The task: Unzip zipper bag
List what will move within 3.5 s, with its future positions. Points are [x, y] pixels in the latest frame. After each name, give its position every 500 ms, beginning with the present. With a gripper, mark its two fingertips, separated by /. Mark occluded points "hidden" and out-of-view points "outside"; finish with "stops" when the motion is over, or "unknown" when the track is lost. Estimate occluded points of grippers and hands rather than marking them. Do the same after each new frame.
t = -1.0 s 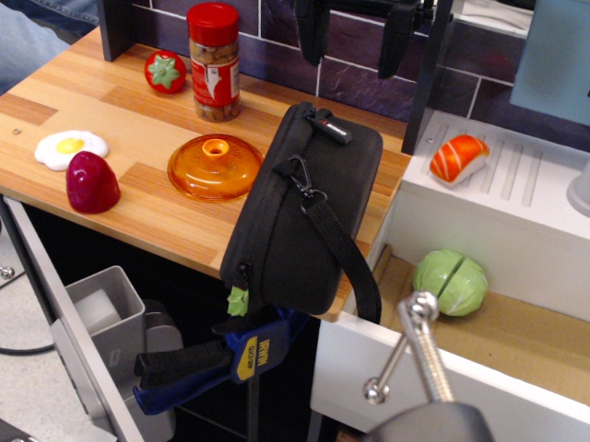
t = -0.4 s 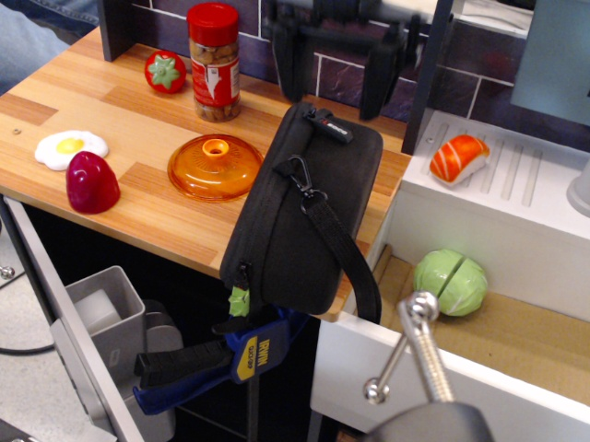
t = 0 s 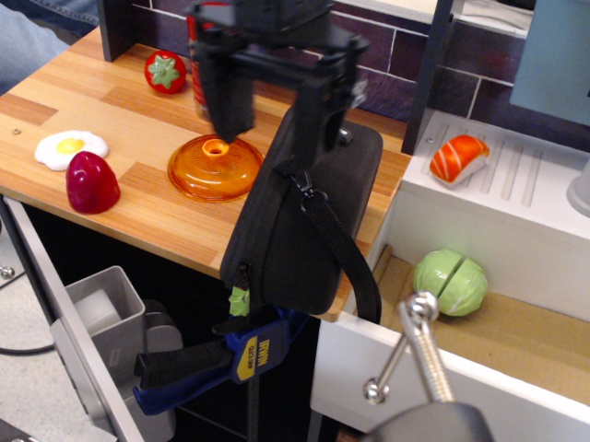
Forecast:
green zipper pull: [239, 300] [239, 300] [239, 300] [239, 300] [235, 301] [234, 296] [245, 268] [273, 215]
black robot gripper: [228, 142]/[307, 165] [203, 206]/[279, 237] [178, 271]/[251, 308] [194, 285]/[264, 322] [211, 300]/[250, 321] [221, 298]/[243, 309] [232, 263]/[255, 271] [293, 141]/[312, 146]

